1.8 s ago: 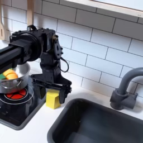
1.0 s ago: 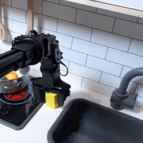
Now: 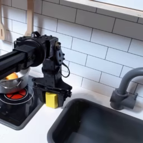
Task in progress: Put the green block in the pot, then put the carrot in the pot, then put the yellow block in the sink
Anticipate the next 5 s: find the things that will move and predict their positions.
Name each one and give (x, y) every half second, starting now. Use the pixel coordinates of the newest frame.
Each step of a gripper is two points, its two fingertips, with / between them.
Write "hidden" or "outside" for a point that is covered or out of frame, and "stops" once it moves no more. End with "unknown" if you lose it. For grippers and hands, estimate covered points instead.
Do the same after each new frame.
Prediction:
yellow block: (52, 100) (52, 101) (53, 88) (52, 102) (50, 115) (57, 121) (60, 125) (65, 128) (71, 131) hidden hidden
gripper: (48, 99)/(60, 101) (48, 99)/(61, 102) (49, 87)/(63, 89) (47, 97)/(61, 101) (49, 111)/(63, 116) (55, 119)/(69, 123) (58, 122)/(72, 126) (61, 122)/(75, 126) (70, 131)/(83, 138) outside outside

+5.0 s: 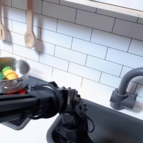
yellow block: hidden hidden hidden hidden hidden (80, 137) (80, 138) (81, 139) (78, 142) (84, 141) (87, 141)
gripper: outside outside outside outside (68, 135)/(85, 142) (70, 129)/(87, 136) (71, 132)/(87, 139) (71, 132)/(87, 139) (69, 136)/outside outside outside

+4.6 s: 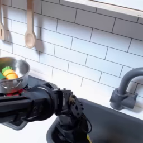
yellow block: (86, 140) (87, 141) (87, 141) hidden hidden (98, 142) (95, 142) stops
gripper: outside outside outside outside outside outside outside (79, 139)/outside (75, 130)/(90, 142) (67, 118)/(83, 128) (57, 98)/(73, 107)

